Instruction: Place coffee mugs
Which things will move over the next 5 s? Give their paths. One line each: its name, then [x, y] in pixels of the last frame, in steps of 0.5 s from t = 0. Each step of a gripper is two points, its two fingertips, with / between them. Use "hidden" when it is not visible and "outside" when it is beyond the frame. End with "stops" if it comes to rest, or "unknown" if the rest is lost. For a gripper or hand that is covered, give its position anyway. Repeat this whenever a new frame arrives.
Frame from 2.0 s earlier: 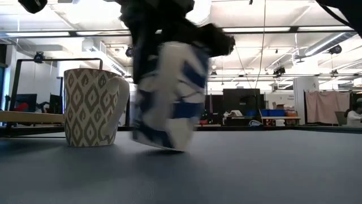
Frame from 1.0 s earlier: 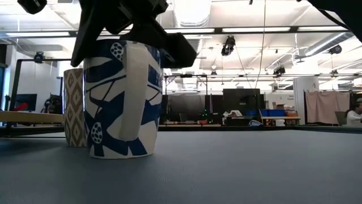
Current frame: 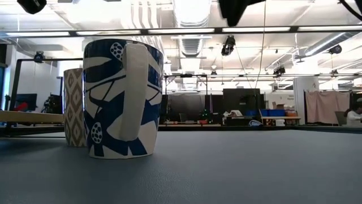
red and white mug: hidden hidden hidden hidden hidden [324, 60] [245, 88] [201, 104] [175, 107] [164, 108] [162, 109]
robot's right gripper: [220, 22]/[225, 29] outside outside outside outside outside [246, 96]/[246, 96] [209, 110]/[209, 110] [183, 111]/[183, 111] [171, 103]/[177, 105] [178, 76]/[184, 79]

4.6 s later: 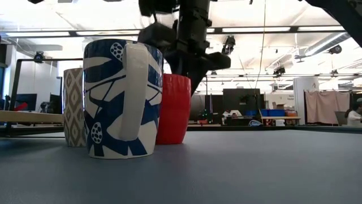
robot's right gripper: [173, 100]/[180, 102] [181, 71]/[186, 74] [197, 66]/[200, 70] [232, 66]/[234, 71] [250, 71]/[250, 76] [259, 82]/[258, 86] [263, 72]/[262, 77] [267, 62]/[266, 66] [279, 67]/[278, 72] [280, 69]/[279, 74] [278, 73]/[278, 78]

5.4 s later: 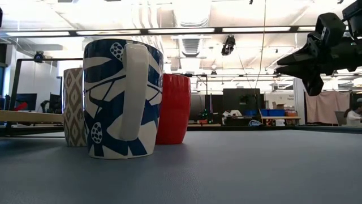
grey diamond-patterned mug: [94, 107] [94, 107] [94, 107] [94, 107] [94, 107] [94, 107] [93, 105] [90, 94] [59, 78] [20, 60] [6, 61]
robot's left gripper: outside outside outside [65, 8]/[61, 6] [77, 52]/[68, 49] [92, 83]/[79, 81] [88, 99]/[76, 99] [73, 102]/[71, 102] [51, 59]/[49, 59] outside outside

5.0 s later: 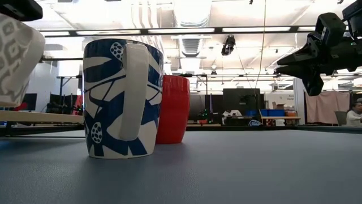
red and white mug: [161, 109] [161, 109] [161, 109] [161, 109] [161, 109] [161, 109] [161, 109] [161, 109] [159, 109] [141, 95] [106, 71]
grey diamond-patterned mug: [6, 61] [4, 66] [7, 67] [11, 68] stops
robot's left gripper: outside outside outside outside [59, 18]/[49, 13] [124, 46]/[118, 43] [139, 65]/[133, 65] [154, 83]/[145, 84] [156, 106]/[151, 107] [135, 99]/[134, 99] [94, 68]/[94, 68]

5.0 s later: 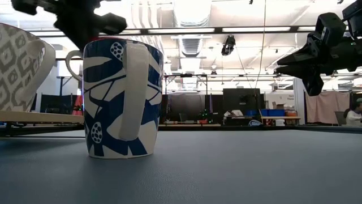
robot's left gripper: [94, 68]/[94, 68] [46, 72]/[45, 72] outside outside outside outside outside [12, 36]/[0, 28] [34, 36]/[13, 25] [48, 19]/outside [63, 23]/[26, 9]

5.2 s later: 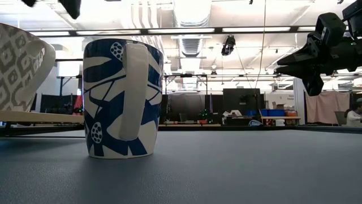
blue and white floral mug: [123, 99] [120, 98] [117, 97] [114, 103] [121, 106] [123, 108] [121, 106] [118, 102] [113, 92] [95, 65] [67, 76]
robot's left gripper: [70, 38]/[34, 30] [104, 74]/[76, 77] [78, 94]/[75, 94] [103, 97]/[102, 97] [118, 97]/[118, 97] [119, 95]/[116, 94] [105, 86]/[89, 86] [105, 104]/[96, 105] [95, 90]/[94, 90] [82, 57]/[81, 57] [45, 74]/[44, 74]

